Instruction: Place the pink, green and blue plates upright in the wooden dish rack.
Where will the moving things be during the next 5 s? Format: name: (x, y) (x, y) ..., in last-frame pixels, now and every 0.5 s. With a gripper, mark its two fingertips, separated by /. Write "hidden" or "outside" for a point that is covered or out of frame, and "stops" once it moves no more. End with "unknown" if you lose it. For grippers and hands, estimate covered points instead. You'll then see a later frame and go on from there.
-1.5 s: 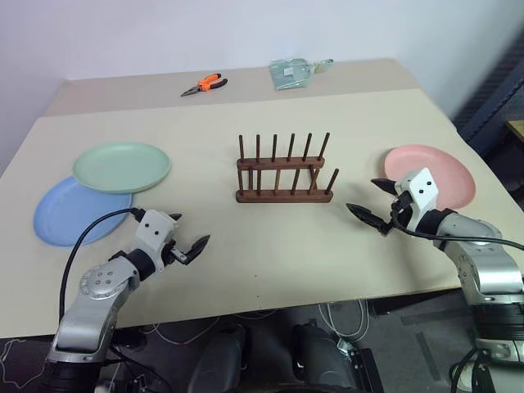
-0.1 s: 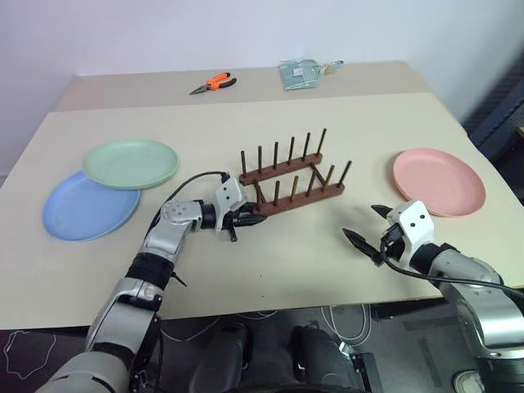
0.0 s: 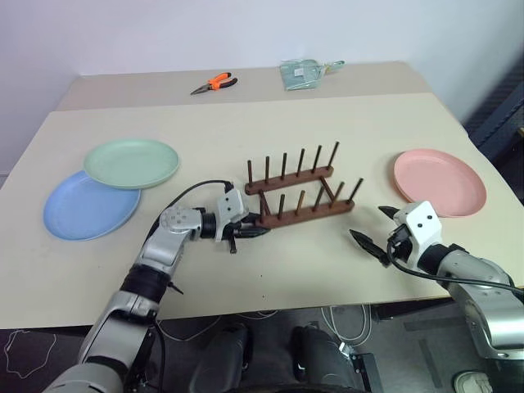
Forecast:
wooden dish rack: (300, 191) (303, 196) (306, 201) (302, 168) (300, 165) (301, 165) (300, 165) (302, 165) stops
pink plate: (440, 183) (434, 181) (428, 179) (431, 179) (428, 179) (427, 154) (396, 107) (359, 103) (356, 124) (356, 131) (357, 134)
green plate: (132, 164) (128, 166) (124, 168) (125, 167) (123, 168) (123, 168) (122, 168) (124, 167) (124, 166) (126, 165) (128, 164)
blue plate: (93, 203) (88, 206) (84, 209) (86, 208) (84, 210) (84, 209) (82, 210) (84, 209) (84, 208) (85, 207) (88, 204)
left gripper: (264, 217)/(270, 230) (271, 225)/(275, 235) (277, 233)/(279, 239) (261, 195)/(264, 198) (269, 213)/(273, 217) (275, 212)/(278, 217) (267, 211)/(270, 216) (263, 208)/(268, 213) (216, 192)/(232, 195) (100, 151)/(140, 147) (58, 159)/(90, 152)
right gripper: (350, 230)/(378, 206) (349, 231)/(365, 218) (348, 232)/(351, 229) (341, 195)/(346, 192) (398, 196)/(431, 182) (408, 170)/(413, 165) (385, 125)/(391, 121) (359, 106)/(366, 104) (340, 125)/(350, 113) (294, 156)/(310, 120) (261, 190)/(279, 147)

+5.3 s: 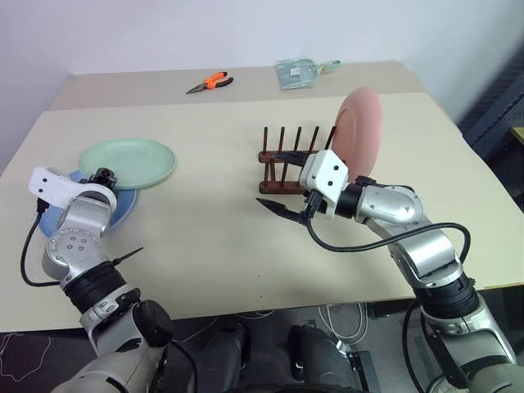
wooden dish rack: (305, 165) (305, 165) (299, 164) (297, 164) (297, 165) (295, 165) (294, 165) (294, 165) (301, 165) (296, 164) (293, 164)
pink plate: (357, 134) (357, 134) (350, 133) (347, 133) (346, 133) (343, 132) (342, 132) (342, 132) (351, 134) (345, 133) (342, 132)
green plate: (128, 164) (173, 113) (221, 107) (264, 87) (294, 77) (307, 113) (305, 135) (305, 134) (313, 135) (307, 134) (305, 134)
blue plate: (88, 204) (87, 203) (80, 207) (76, 208) (76, 209) (75, 210) (74, 211) (73, 211) (82, 205) (157, 146) (209, 106)
left gripper: (102, 174)/(108, 176) (135, 121)/(139, 124) (190, 98)/(194, 101) (185, 100)/(203, 105) (165, 150)/(197, 161) (219, 189)/(243, 207) (180, 179)/(212, 192) (49, 168)/(96, 160) (65, 219)/(70, 223) (120, 151)/(124, 155) (160, 104)/(163, 108)
right gripper: (255, 198)/(274, 156) (260, 189)/(277, 143) (262, 165)/(267, 145) (270, 139)/(274, 134) (285, 125)/(297, 123) (292, 138)/(310, 130) (277, 143)/(306, 112) (232, 160)/(248, 105) (223, 198)/(231, 150) (226, 194)/(232, 146) (231, 181)/(233, 150)

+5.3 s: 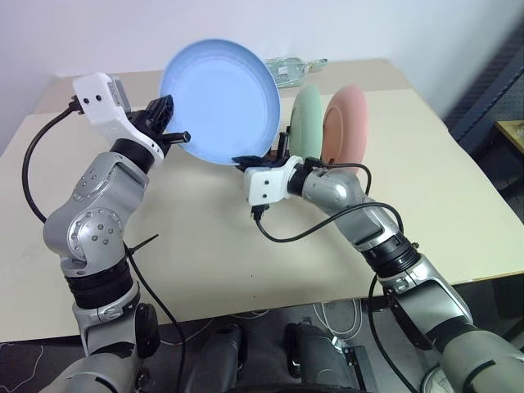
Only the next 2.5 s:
blue plate: (219, 102) (224, 101) (253, 53) (260, 113) (262, 130) (265, 134)
left gripper: (169, 95)/(173, 99) (59, 84)/(106, 70) (173, 187)/(206, 201) (198, 195)/(229, 213) (200, 195)/(231, 214) (202, 192)/(233, 212)
right gripper: (235, 165)/(232, 159) (232, 163)/(228, 156) (240, 82)/(257, 79) (253, 119)/(269, 118) (253, 122)/(271, 119) (273, 103)/(296, 85)

